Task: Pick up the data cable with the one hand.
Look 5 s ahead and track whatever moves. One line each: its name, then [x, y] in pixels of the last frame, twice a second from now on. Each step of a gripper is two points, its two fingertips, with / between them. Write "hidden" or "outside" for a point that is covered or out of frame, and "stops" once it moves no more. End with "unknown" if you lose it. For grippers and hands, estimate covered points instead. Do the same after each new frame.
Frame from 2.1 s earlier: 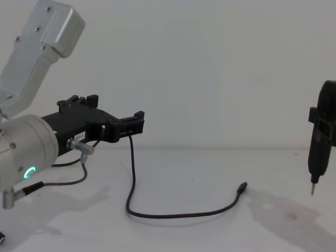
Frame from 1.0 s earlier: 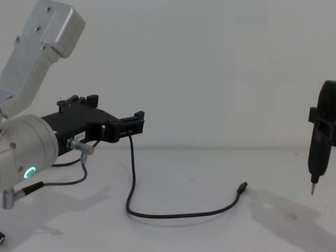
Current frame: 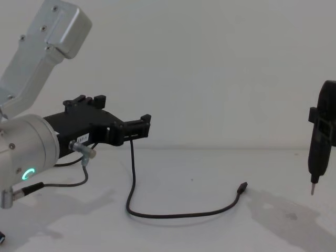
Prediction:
black data cable: [133, 176] [133, 176] [133, 176] [133, 176] [133, 176] [133, 176] [133, 176] [131, 175] [129, 174] [124, 173] [125, 172]
left gripper: [148, 118]/[102, 99] [162, 142]/[124, 113] [177, 165]/[145, 127] [189, 186]/[159, 148] [201, 200]/[169, 163] [211, 211]/[179, 174] [215, 218]/[184, 181] [212, 214]/[189, 185] [209, 209]/[194, 190] [202, 201]/[198, 196] [205, 200]/[202, 194]

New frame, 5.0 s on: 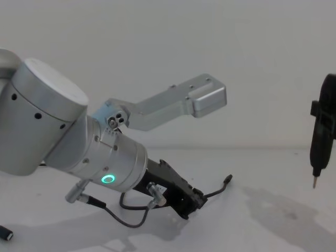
black data cable: [125, 172] [130, 174] [135, 176] [137, 170] [138, 164] [139, 161] stops
black voltage tester pen: [323, 128] [325, 100] [326, 73] [324, 68] [323, 64] [327, 50] [330, 55] [328, 58] [328, 56] stops
left gripper: [205, 200]/[202, 194] [210, 190]/[208, 183] [215, 181]/[213, 172] [218, 165]/[217, 156] [221, 153]/[219, 144] [222, 150]/[221, 140] stops
right gripper: [314, 109]/[326, 119] [321, 73]/[330, 83] [328, 37]/[334, 48] [326, 29]/[335, 39] [325, 25]/[335, 33] [329, 10]/[335, 19] [331, 16]/[335, 25] [330, 22]/[335, 31] [328, 19]/[335, 28] [327, 16]/[335, 25] [326, 17]/[335, 26]

